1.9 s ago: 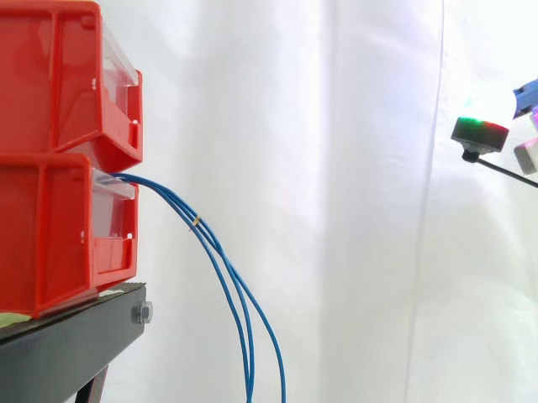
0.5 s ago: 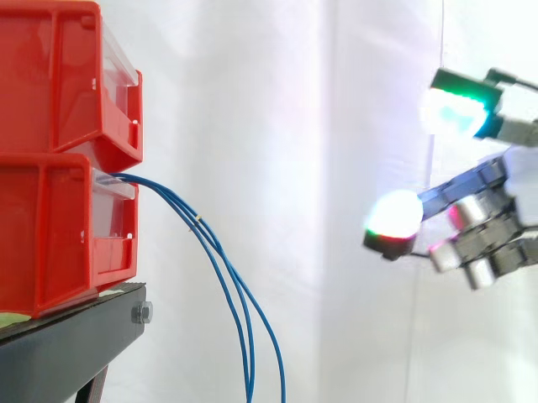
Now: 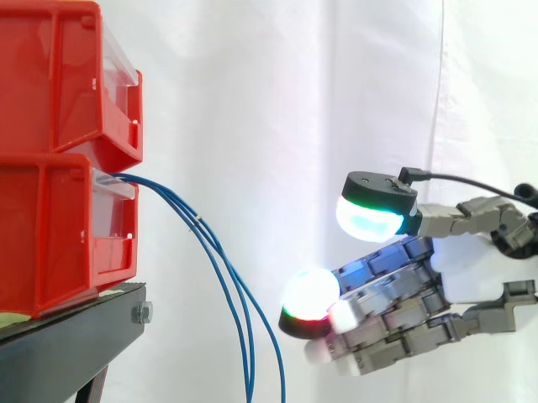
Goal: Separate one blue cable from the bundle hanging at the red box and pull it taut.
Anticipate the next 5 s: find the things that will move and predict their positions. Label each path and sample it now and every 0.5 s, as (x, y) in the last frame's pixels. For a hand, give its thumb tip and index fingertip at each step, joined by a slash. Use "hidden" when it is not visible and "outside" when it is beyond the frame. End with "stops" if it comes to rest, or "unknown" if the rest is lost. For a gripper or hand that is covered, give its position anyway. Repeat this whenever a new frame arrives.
blue cable: (229, 262) (229, 262) (229, 262) (236, 258) (249, 252) (258, 247) (257, 241) (262, 239) (276, 243) (274, 232) (266, 235)
blue cable: (215, 264) (215, 264) (215, 264) (220, 261) (227, 258) (235, 254) (243, 250) (242, 247) (228, 247) stops
blue cable: (224, 259) (224, 259) (224, 259) (230, 255) (240, 249) (247, 244) (253, 238) (260, 236) (271, 237) (272, 229) (263, 231)
five-fingered robot hand: (353, 222)/(303, 292) (324, 210)/(254, 295) (292, 227)/(215, 305) (274, 233)/(202, 291) (263, 231)/(206, 261) (257, 227)/(209, 240) (257, 221)/(218, 236) (260, 215)/(229, 233) (267, 210)/(245, 230) (267, 200)/(248, 228) (257, 195)/(239, 232)

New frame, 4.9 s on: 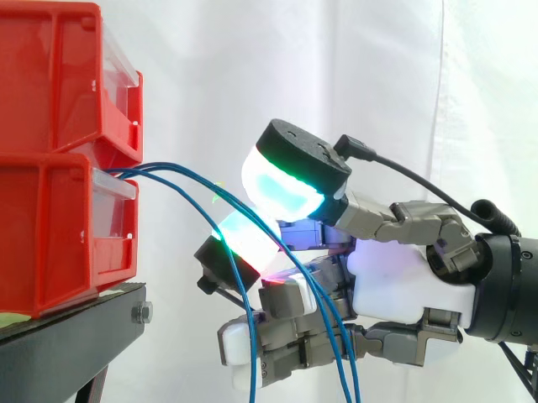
blue cable: (269, 233) (253, 243) (256, 246) (258, 249) (257, 252) (254, 255) (262, 251) (282, 235) (290, 221) stops
blue cable: (228, 247) (230, 250) (222, 252) (214, 255) (214, 256) stops
blue cable: (267, 230) (248, 235) (234, 244) (220, 253) (226, 252) (236, 249) (237, 250) (225, 256) stops
five-fingered robot hand: (261, 192)/(246, 228) (241, 207)/(209, 249) (236, 203)/(196, 249) (231, 200)/(183, 249) (231, 210)/(191, 252) (232, 222)/(204, 257) (243, 225)/(223, 250) (264, 201)/(246, 230) (259, 184)/(255, 219) (259, 182)/(255, 216) (260, 174)/(254, 216)

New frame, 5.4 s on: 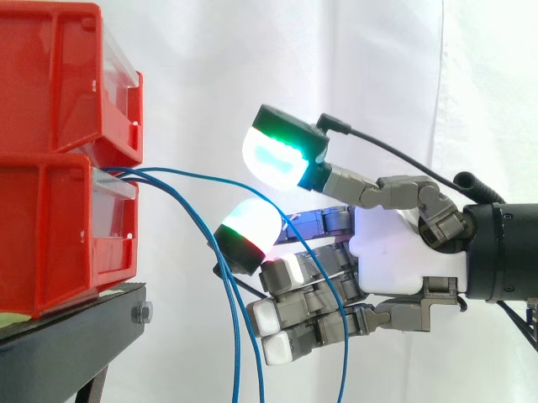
blue cable: (284, 217) (291, 220) (287, 218) (291, 220) stops
five-fingered robot hand: (261, 165)/(253, 217) (256, 186)/(253, 217) (261, 166)/(254, 217) (257, 184)/(254, 217) (257, 186)/(255, 217) (258, 184)/(256, 216) (259, 182)/(256, 214) stops

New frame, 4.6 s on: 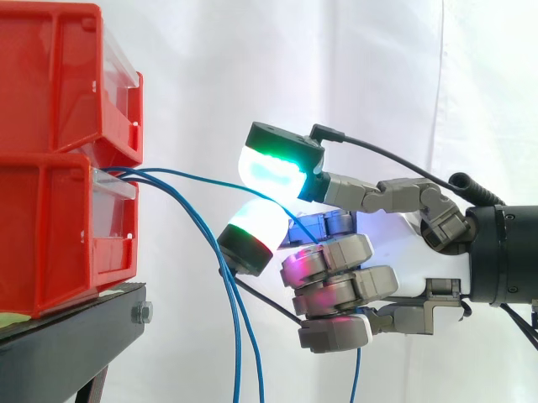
blue cable: (295, 219) (294, 218) (294, 218) (294, 219) (293, 220) (293, 220) (292, 215) (287, 238) (285, 261) (286, 277) (294, 278)
five-fingered robot hand: (258, 181)/(258, 216) (260, 177)/(261, 217) (260, 176)/(261, 217) (259, 182)/(260, 219) (258, 187)/(260, 221) (257, 191)/(260, 222) (256, 186)/(260, 216) (265, 216)/(270, 246) (275, 244)/(280, 276) (280, 260)/(287, 292) (297, 264)/(304, 296)

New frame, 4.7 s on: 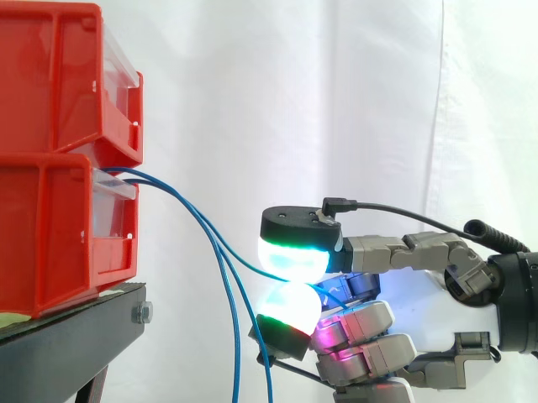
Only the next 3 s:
blue cable: (287, 281) (299, 275) (311, 270) (323, 264) stops
five-fingered robot hand: (281, 264)/(288, 297) (308, 264)/(315, 296) (335, 263)/(342, 294) (362, 263)/(369, 293) stops

